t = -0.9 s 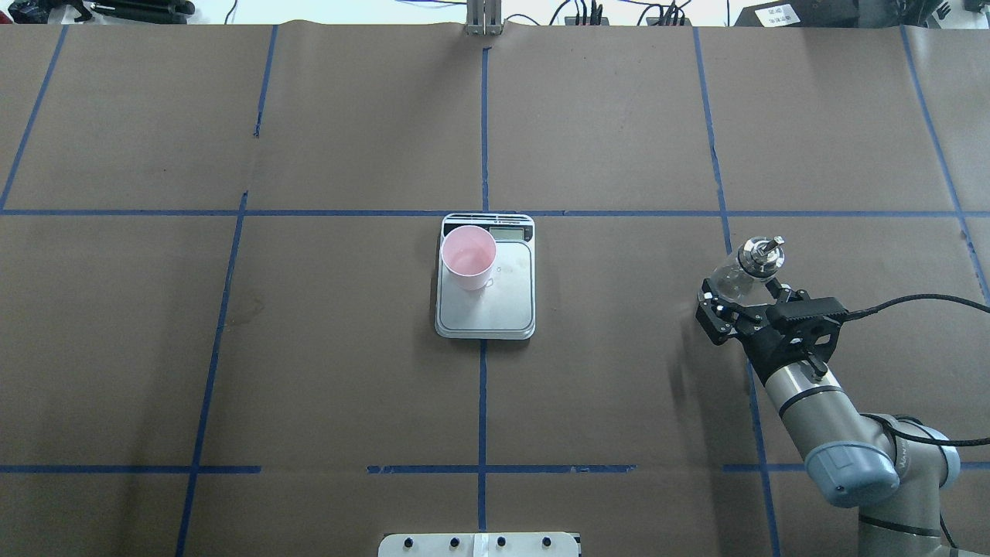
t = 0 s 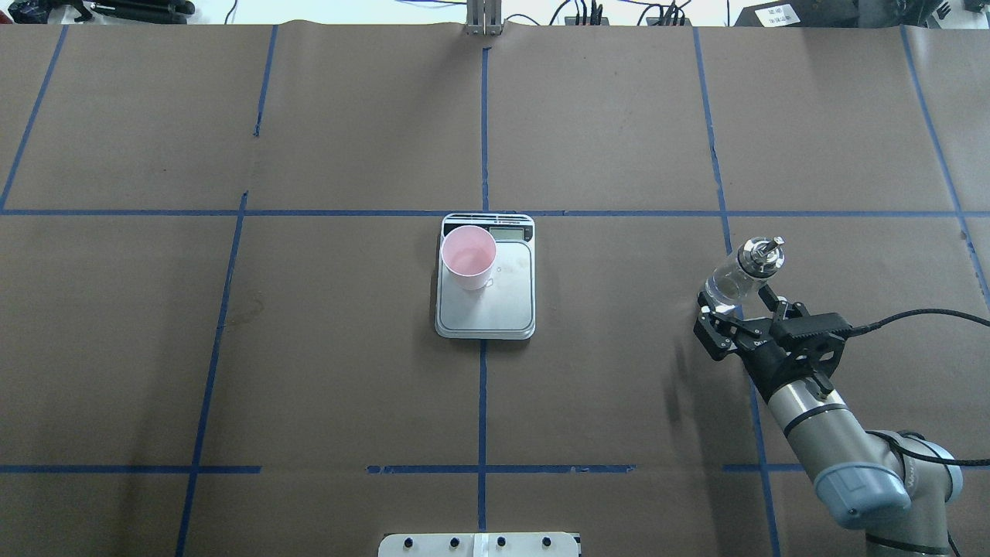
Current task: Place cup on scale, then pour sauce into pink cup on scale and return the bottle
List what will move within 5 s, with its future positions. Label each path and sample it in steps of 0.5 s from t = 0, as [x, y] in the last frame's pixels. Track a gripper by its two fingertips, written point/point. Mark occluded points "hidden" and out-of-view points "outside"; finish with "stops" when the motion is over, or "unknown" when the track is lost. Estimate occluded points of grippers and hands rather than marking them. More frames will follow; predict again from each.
black two-finger gripper: [702, 300]/[764, 289] [736, 301]/[796, 288] [770, 302]/[828, 287] [836, 256]/[890, 240] outside outside outside outside outside outside outside

